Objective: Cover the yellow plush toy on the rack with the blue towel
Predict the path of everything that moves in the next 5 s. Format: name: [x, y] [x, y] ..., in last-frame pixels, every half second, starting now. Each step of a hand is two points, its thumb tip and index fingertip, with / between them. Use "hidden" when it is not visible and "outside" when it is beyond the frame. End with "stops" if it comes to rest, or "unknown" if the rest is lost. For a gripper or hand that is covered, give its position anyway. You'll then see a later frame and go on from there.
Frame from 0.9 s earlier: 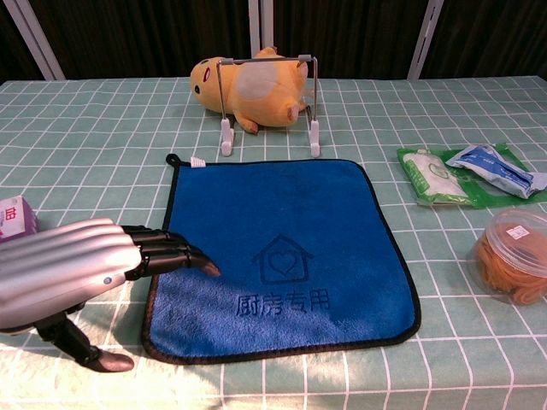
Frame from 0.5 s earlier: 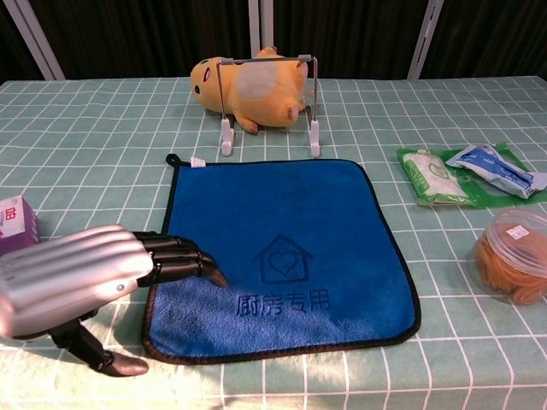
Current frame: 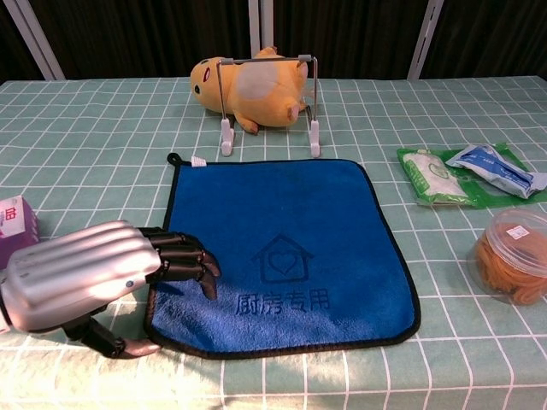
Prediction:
blue towel with dark grey back: [278, 254] [278, 254] [278, 253] [280, 250] [287, 240] [297, 225] [300, 214] [299, 211] [299, 210] [295, 203] [289, 175]
left robot hand: [160, 347]/[213, 299] [157, 346]/[190, 315] [168, 336]/[179, 320] [184, 312]/[189, 298] [220, 253]/[217, 241] [249, 181]/[247, 170] [265, 138]/[262, 127] [268, 131]/[265, 120] [268, 134]/[265, 122] [251, 129]/[246, 117] [220, 118]/[217, 107]
right robot hand: outside outside outside outside outside [477, 300]/[420, 199] [450, 319]/[398, 213] [408, 330]/[368, 237] [390, 306]/[374, 274] [405, 270]/[407, 256] [416, 157]/[415, 143]

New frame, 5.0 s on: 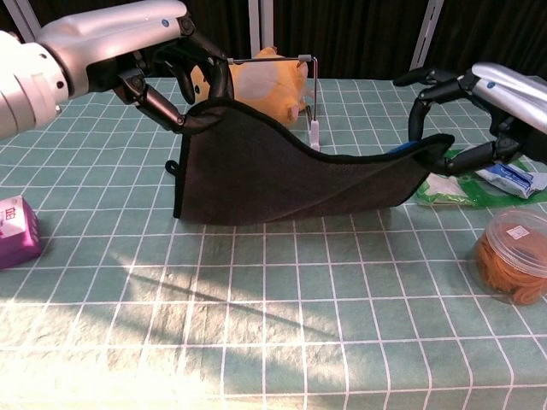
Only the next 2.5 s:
blue towel with dark grey back: [289, 175] [284, 138] [278, 101] [266, 78] [259, 82] [263, 90]
left robot hand: [220, 118]/[217, 107] [231, 52]/[226, 42] [238, 12]/[231, 3] outside outside outside
right robot hand: [416, 157]/[415, 143] [378, 83]/[376, 70] [355, 39]/[353, 26] outside outside outside

